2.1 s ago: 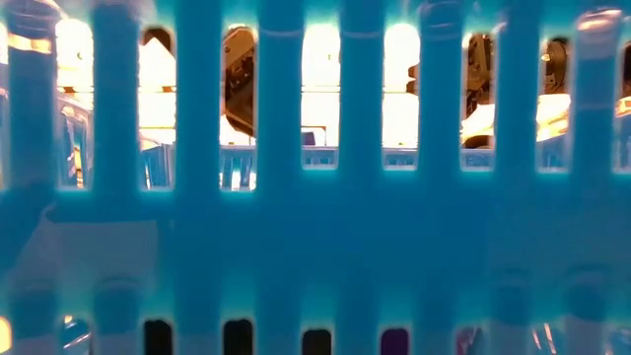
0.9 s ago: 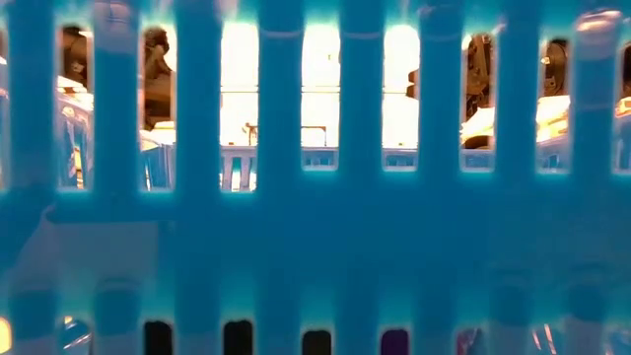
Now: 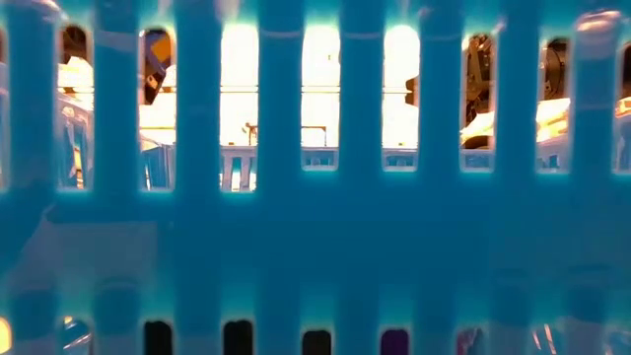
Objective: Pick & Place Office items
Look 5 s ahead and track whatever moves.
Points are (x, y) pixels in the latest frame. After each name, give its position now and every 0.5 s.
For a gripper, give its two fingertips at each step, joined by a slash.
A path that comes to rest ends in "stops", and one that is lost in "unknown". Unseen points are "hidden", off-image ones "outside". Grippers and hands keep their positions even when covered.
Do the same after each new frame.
left gripper: (148, 103)/(166, 71) (166, 97)/(185, 79) (226, 80)/(243, 64) (251, 83)/(269, 65) outside outside outside outside outside outside (232, 163)/(256, 153)

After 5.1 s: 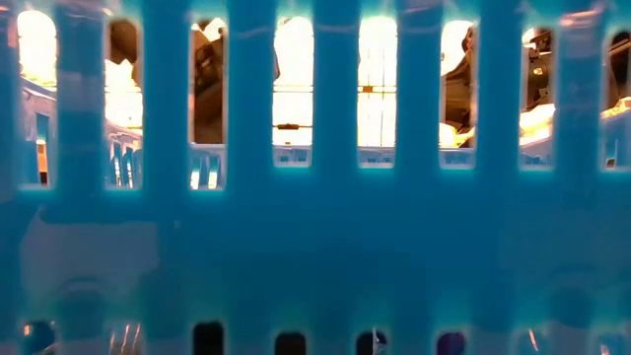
left gripper: (232, 163)/(256, 153) (217, 194)/(246, 189) (217, 197)/(246, 192) (217, 197)/(246, 192) (220, 197)/(244, 192) (224, 194)/(242, 191) stops

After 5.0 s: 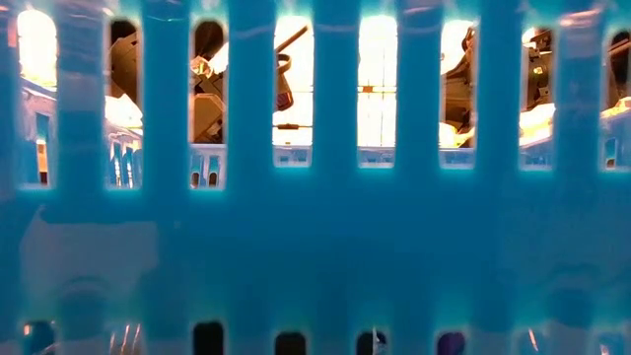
left gripper: (225, 192)/(242, 189) (239, 173)/(256, 168) (291, 133)/(307, 121) (335, 116)/(348, 100) (358, 119)/(370, 103) (382, 123)/(392, 106) (388, 123)/(398, 106) (354, 88)/(366, 66) (318, 100)/(338, 81) (314, 150)/(336, 138) (315, 169)/(337, 160)
right gripper: (406, 108)/(407, 91) (406, 108)/(407, 91) (406, 108)/(407, 91) (396, 108)/(398, 87) (378, 107)/(382, 82) (360, 107)/(366, 76) (356, 104)/(360, 80) (354, 98)/(358, 77) (366, 76)/(369, 53) (397, 73)/(399, 51) (412, 79)/(414, 59)

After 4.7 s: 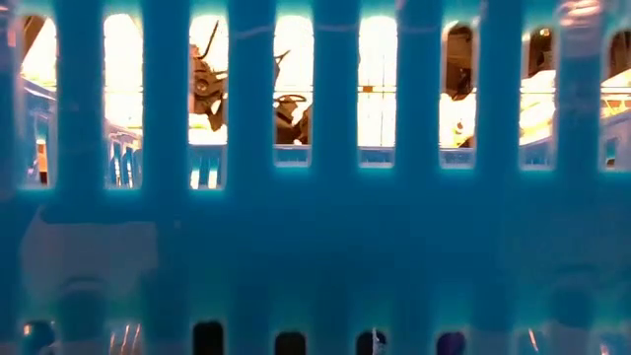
left gripper: (315, 168)/(337, 158) (315, 171)/(337, 161) (315, 165)/(336, 155) (287, 155)/(309, 145) (256, 168)/(282, 160) (274, 185)/(301, 180) (279, 187)/(299, 182) (287, 184)/(304, 178) (303, 175)/(318, 167) (315, 165)/(330, 155) (315, 149)/(326, 139)

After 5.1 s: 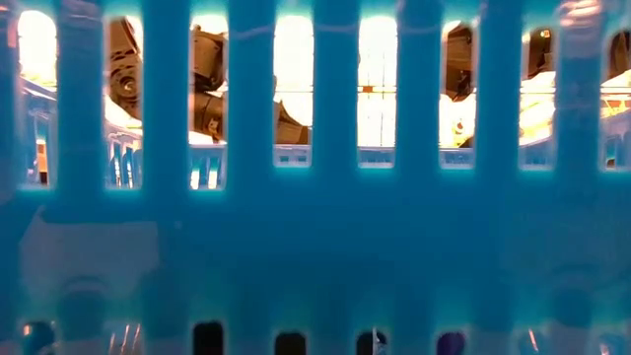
left gripper: (315, 146)/(325, 136) (319, 151)/(332, 141) (318, 160)/(334, 150) (315, 168)/(335, 157) (307, 162)/(331, 146) (281, 145)/(307, 115) (227, 132)/(247, 106) (171, 102)/(180, 74) (153, 84)/(158, 53) (154, 88)/(159, 61) (158, 99)/(163, 77)
right gripper: (412, 79)/(414, 59) (412, 79)/(414, 59) (412, 79)/(414, 59) (412, 79)/(414, 59) (412, 79)/(414, 59) (412, 79)/(414, 59) (412, 79)/(414, 59) (412, 80)/(414, 60) (412, 81)/(414, 61) (413, 83)/(415, 63) (431, 82)/(435, 62)

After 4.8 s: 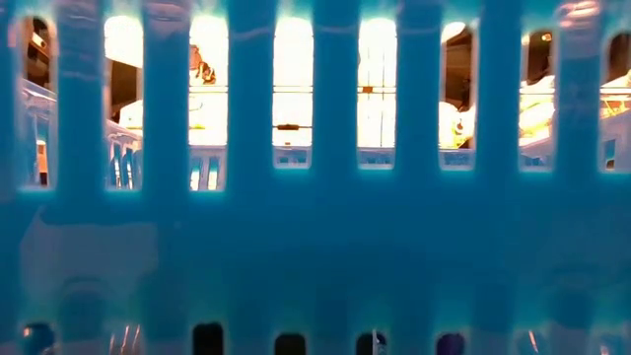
right gripper: (416, 89)/(418, 67) (454, 72)/(461, 55) (488, 99)/(491, 75) (489, 104)/(492, 79) (490, 110)/(492, 84) stops

